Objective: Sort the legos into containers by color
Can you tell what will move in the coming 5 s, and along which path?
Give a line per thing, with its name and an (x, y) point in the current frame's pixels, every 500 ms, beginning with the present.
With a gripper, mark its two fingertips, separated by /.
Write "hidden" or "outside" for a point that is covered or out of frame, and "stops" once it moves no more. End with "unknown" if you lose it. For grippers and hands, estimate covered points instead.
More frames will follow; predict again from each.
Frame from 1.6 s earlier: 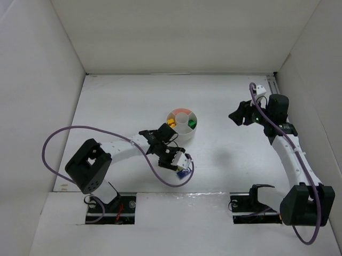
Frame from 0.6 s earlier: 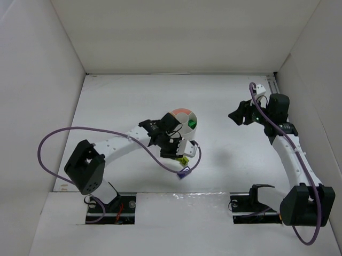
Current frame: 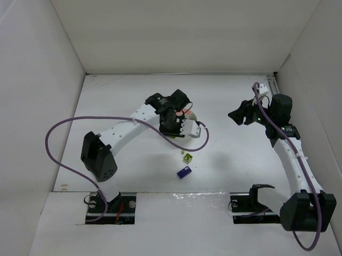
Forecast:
lime green oblong lego: (172, 135) hidden hidden hidden (178, 132) (178, 132) hidden hidden hidden hidden hidden
robot's left gripper: (170, 131)/(169, 136) (172, 123)/(172, 128) (175, 123)/(174, 127) (177, 122)/(176, 128) (178, 123)/(176, 130) (184, 157)/(180, 167) (193, 157)/(188, 167) (194, 151)/(189, 160) (192, 155)/(186, 163) stops

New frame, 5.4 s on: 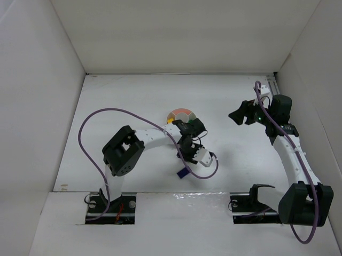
robot's left gripper: (191, 156)/(188, 161) (191, 137)/(191, 143) (180, 125)/(181, 131) (181, 127)/(182, 133) (180, 123)/(182, 129) (181, 120)/(183, 130) (181, 121)/(183, 130) (180, 147)/(183, 154) (178, 154)/(184, 157) (179, 145)/(185, 146) (182, 146)/(189, 148)

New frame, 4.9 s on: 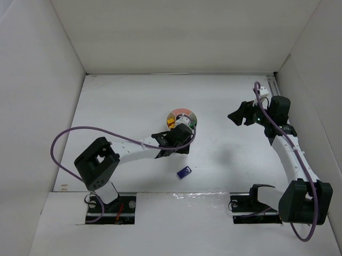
robot's left gripper: (181, 146)/(188, 148) (181, 148)/(188, 149) (182, 149)/(187, 150) (182, 149)/(185, 150) (185, 144)/(188, 145) (177, 123)/(180, 124) (178, 124)/(180, 124) (179, 125)/(184, 127) (172, 114)/(182, 118) (125, 95)/(147, 100) (106, 106)/(130, 109)
robot's right gripper: (228, 115)/(238, 112) (228, 115)/(238, 112) (229, 115)/(238, 112) (229, 115)/(238, 112) (229, 115)/(239, 112) (229, 115)/(238, 112) (228, 115)/(237, 112) (228, 115)/(237, 112) (227, 128)/(233, 121) (208, 171)/(202, 162) (192, 175)/(186, 164)

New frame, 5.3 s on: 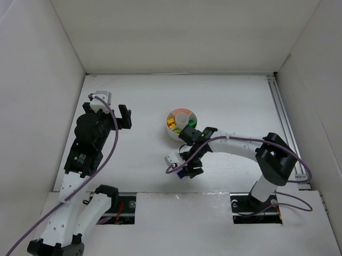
dark blue flat lego: (184, 172) (184, 172) (184, 172) (184, 170) hidden (194, 105) hidden hidden hidden hidden (180, 122)
robot's left gripper: (107, 108)/(130, 110) (108, 108)/(131, 110) (109, 107)/(131, 109) (109, 107)/(131, 108) (109, 109)/(131, 110) (108, 107)/(130, 107) (107, 108)/(129, 108) (102, 110)/(124, 108) (100, 109)/(123, 108) (122, 112)/(140, 117) (154, 119)/(160, 122)
robot's right gripper: (191, 178)/(184, 168) (191, 176)/(186, 165) (191, 176)/(185, 166) (189, 173)/(187, 167) (198, 137)/(197, 131) (201, 109)/(200, 104) (199, 102)/(196, 98) (192, 111)/(187, 108) (182, 108)/(178, 103) (186, 125)/(186, 119) (183, 127)/(184, 120)

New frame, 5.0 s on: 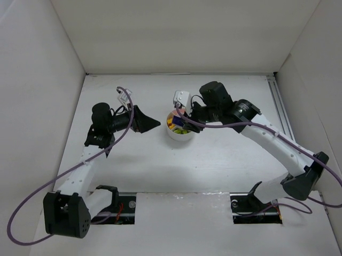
dark blue flat lego: (180, 122) (175, 121) (170, 119) (169, 118) (171, 112) (181, 103) (185, 104) (183, 112) (181, 118) stops
robot's left gripper: (154, 119)/(160, 122) (160, 113)/(164, 116) (163, 114)/(167, 116) (166, 116)/(168, 117) (167, 111)/(168, 111) (186, 100)/(188, 101) (178, 102)/(180, 103) (179, 111)/(181, 113) (180, 109)/(185, 116) (171, 98)/(183, 107) (113, 111)/(131, 113)
robot's right gripper: (183, 127)/(184, 120) (179, 127)/(180, 121) (174, 126)/(176, 120) (173, 123)/(174, 116) (186, 135)/(190, 123) (223, 120)/(232, 113) (225, 117)/(234, 112) (225, 114)/(234, 109) (225, 113)/(233, 109) (224, 114)/(232, 109) (231, 121)/(245, 117)

